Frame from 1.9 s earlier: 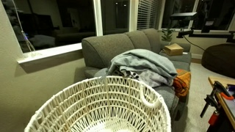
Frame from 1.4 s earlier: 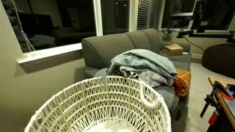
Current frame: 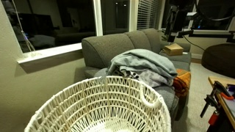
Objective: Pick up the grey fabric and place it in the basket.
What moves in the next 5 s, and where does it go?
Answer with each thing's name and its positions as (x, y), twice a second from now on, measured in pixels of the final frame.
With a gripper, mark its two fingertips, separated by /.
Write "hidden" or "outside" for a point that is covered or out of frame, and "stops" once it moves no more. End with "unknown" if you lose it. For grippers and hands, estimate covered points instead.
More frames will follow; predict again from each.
black robot gripper: (170, 42)/(167, 35) (160, 47)/(158, 39) (152, 50)/(152, 41) (148, 54)/(149, 45) (144, 56)/(146, 49) (141, 58)/(143, 51) (140, 59)/(142, 53) (139, 61)/(141, 55) (138, 63)/(141, 57) (138, 62)/(140, 58) (138, 60)/(140, 58)

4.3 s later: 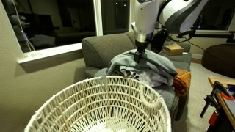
grey fabric: (141, 64) (141, 64) (141, 63) (142, 62) (142, 61) (141, 61) (139, 61) (134, 61) (131, 64) (131, 73) (132, 83)
black robot gripper: (137, 63)/(140, 58) (138, 61)/(140, 59) (138, 59)/(139, 57) (138, 53)/(139, 51) (138, 47)/(139, 45) (137, 42)/(137, 40) (133, 37)/(133, 35) (126, 32)/(127, 30) (121, 30)/(122, 28) (113, 36)/(114, 32) (104, 43)/(105, 37)

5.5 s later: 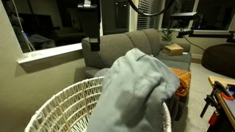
black robot gripper: (95, 51)/(96, 43) (102, 49)/(102, 41) (116, 51)/(115, 43) (128, 57)/(127, 48) (136, 61)/(134, 53) (139, 65)/(138, 56) (136, 67)/(136, 58) (133, 69)/(135, 60) (133, 72)/(135, 64) (134, 73)/(135, 68) (134, 71)/(134, 68)

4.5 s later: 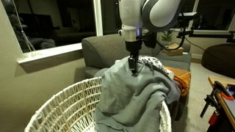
grey fabric: (135, 97) (135, 97) (134, 97) (133, 97) (132, 98) (130, 98) (126, 100) (122, 102) (117, 105) (114, 107) (110, 110)
black robot gripper: (134, 73)/(135, 68) (134, 71)/(134, 68) (129, 70)/(129, 67) (124, 69)/(124, 67) (118, 69)/(119, 66) (109, 69)/(110, 66) (100, 73)/(102, 70) (92, 78)/(94, 75) (84, 84)/(87, 80) (80, 85)/(82, 81) (72, 91)/(75, 87)

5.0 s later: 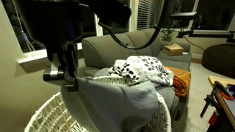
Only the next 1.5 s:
grey fabric: (110, 110) (105, 113) (102, 114) (100, 114)
black robot gripper: (72, 91)/(75, 87) (62, 95)/(66, 91) (54, 94)/(58, 90) (53, 91)/(56, 88)

